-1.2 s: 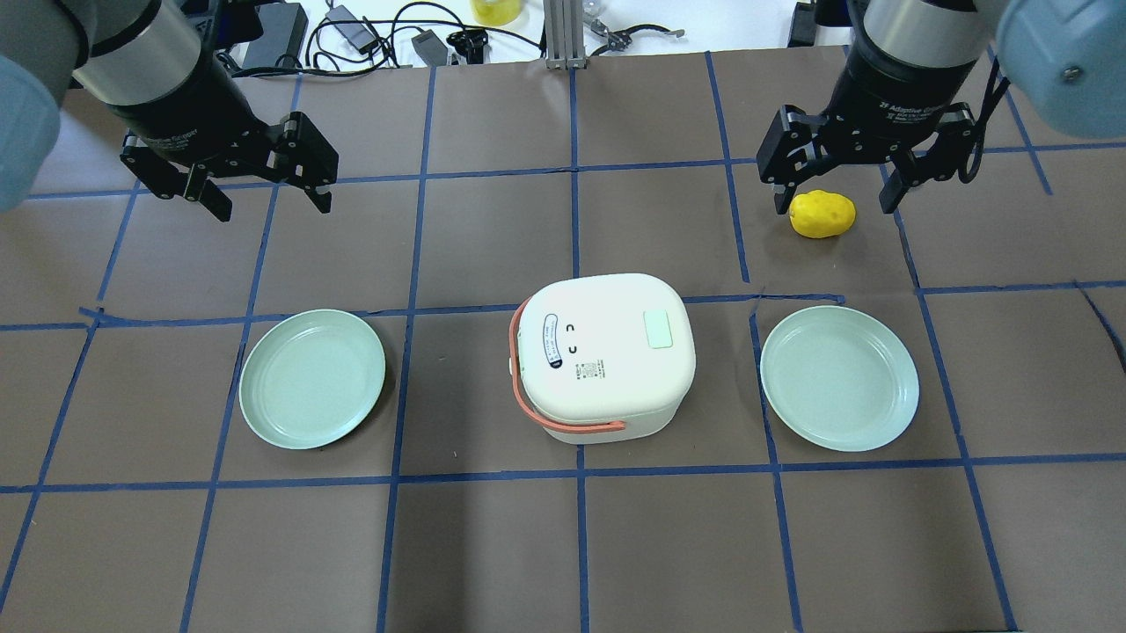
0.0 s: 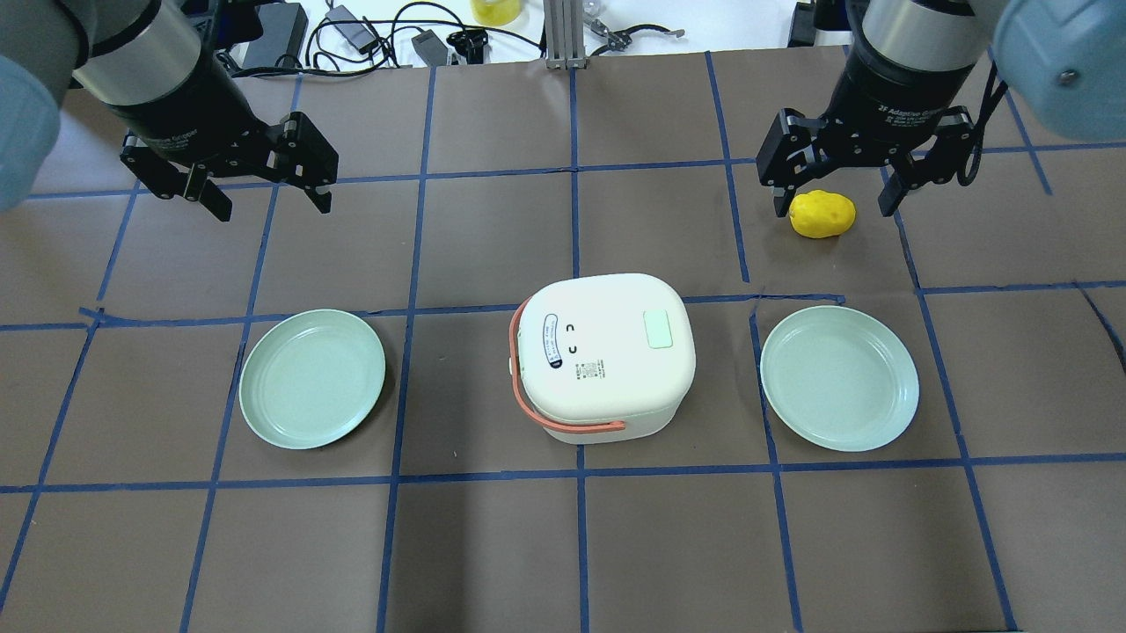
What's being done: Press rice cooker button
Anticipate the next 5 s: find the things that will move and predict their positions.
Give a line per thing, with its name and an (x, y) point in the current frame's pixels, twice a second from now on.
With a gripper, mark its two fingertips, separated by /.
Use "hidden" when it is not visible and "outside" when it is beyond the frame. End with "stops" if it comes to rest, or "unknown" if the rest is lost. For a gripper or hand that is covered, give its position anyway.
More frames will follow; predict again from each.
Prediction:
robot's right gripper: (784, 209)/(881, 208) (785, 215)/(883, 215) (783, 214)/(878, 214) (766, 222)/(806, 226) (731, 250)/(731, 250) (687, 270)/(687, 270) (664, 297)/(664, 297) (664, 312)/(664, 312) (665, 323)/(665, 323) (665, 324)/(665, 324) (661, 291)/(662, 291)

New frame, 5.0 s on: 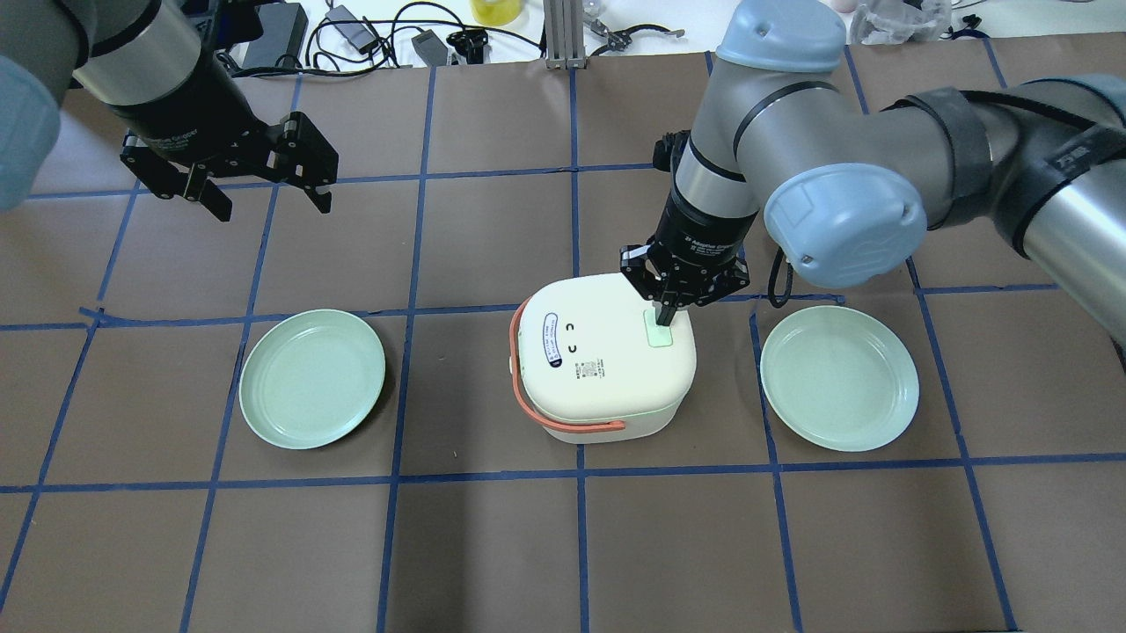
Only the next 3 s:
robot's right gripper: (662, 296)/(662, 296) (634, 212)/(687, 235) (633, 178)/(717, 212) (690, 185)/(782, 198) (786, 186)/(884, 189) (807, 190)/(907, 192) (807, 191)/(907, 193)

